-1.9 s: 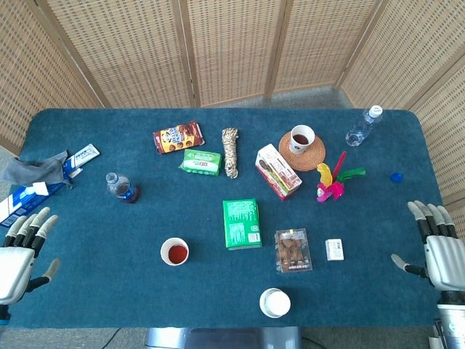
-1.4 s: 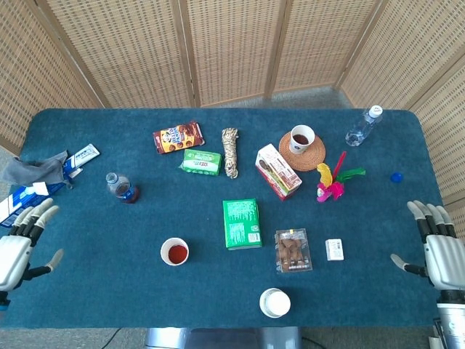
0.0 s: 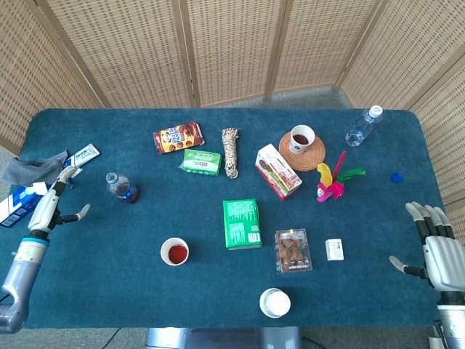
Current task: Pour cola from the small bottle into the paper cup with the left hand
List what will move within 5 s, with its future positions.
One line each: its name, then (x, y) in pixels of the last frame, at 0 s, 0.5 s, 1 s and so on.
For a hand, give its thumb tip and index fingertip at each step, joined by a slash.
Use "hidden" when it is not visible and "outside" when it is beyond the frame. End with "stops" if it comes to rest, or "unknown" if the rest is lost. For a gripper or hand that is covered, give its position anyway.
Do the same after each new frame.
small cola bottle: (123, 188) (123, 188) (123, 188) (124, 188) (126, 187) (125, 188) (125, 192) (131, 204) (137, 213) (145, 217) (152, 220)
left robot hand: (89, 206)/(75, 168) (105, 201)/(94, 164) (120, 197)/(109, 161) (128, 199)/(118, 163) (133, 198)/(122, 160) (133, 195)/(124, 165) (133, 199)/(132, 178) (135, 214)/(142, 193) (139, 222)/(150, 202) (147, 223)/(160, 208) (151, 226)/(166, 213)

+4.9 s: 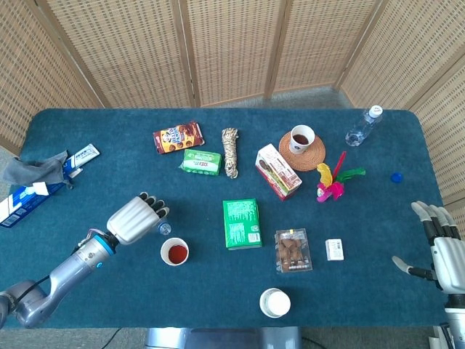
small cola bottle: (151, 220) (153, 222) (151, 220) (151, 218) (150, 216) (151, 216) (153, 215) (153, 216) (150, 217) (146, 221) (134, 209)
left robot hand: (150, 225)/(166, 212) (152, 228)/(168, 217) (149, 228)/(169, 221) (148, 228)/(171, 222) (147, 226)/(171, 221) (148, 228)/(172, 223) (150, 228)/(174, 222) (150, 229)/(174, 223) (148, 228)/(172, 224) (146, 228)/(163, 217) (137, 221)/(147, 198)
right robot hand: (394, 257)/(413, 204) (395, 257)/(413, 204) (393, 257)/(413, 204) (393, 257)/(412, 204) (392, 257)/(411, 204) (393, 257)/(413, 203) (392, 257)/(411, 204) (392, 257)/(411, 204) (392, 257)/(411, 204) (389, 259)/(407, 205) (384, 260)/(399, 207)

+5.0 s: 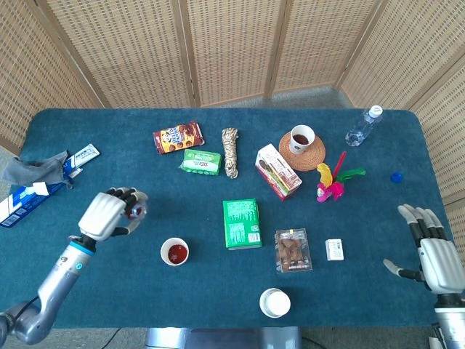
small cola bottle: (134, 209) (121, 198) (118, 192) (124, 192) (129, 195) (131, 196) (131, 197) (133, 197) stops
left robot hand: (137, 221)/(147, 198) (131, 206)/(128, 185) (126, 196)/(122, 178) (131, 195)/(127, 177) (136, 199)/(133, 178) (139, 202)/(133, 178) (138, 203)/(126, 172) (138, 205)/(125, 171) (140, 208)/(129, 173) (131, 212)/(119, 175) (116, 215)/(100, 178)
right robot hand: (384, 260)/(399, 207) (380, 262)/(392, 209) (378, 264)/(389, 211) (379, 263)/(391, 210) (381, 262)/(394, 209) stops

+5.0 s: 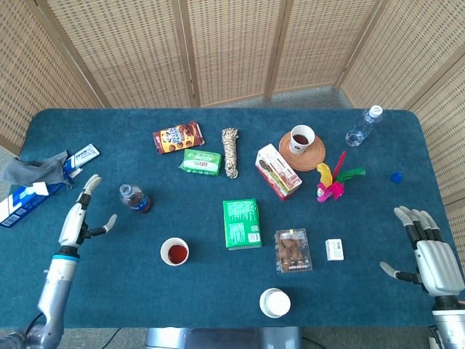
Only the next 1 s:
left robot hand: (116, 215)/(100, 178) (80, 220)/(67, 179) (50, 237)/(41, 194)
right robot hand: (381, 263)/(395, 209) (379, 264)/(392, 210) (390, 258)/(406, 205)

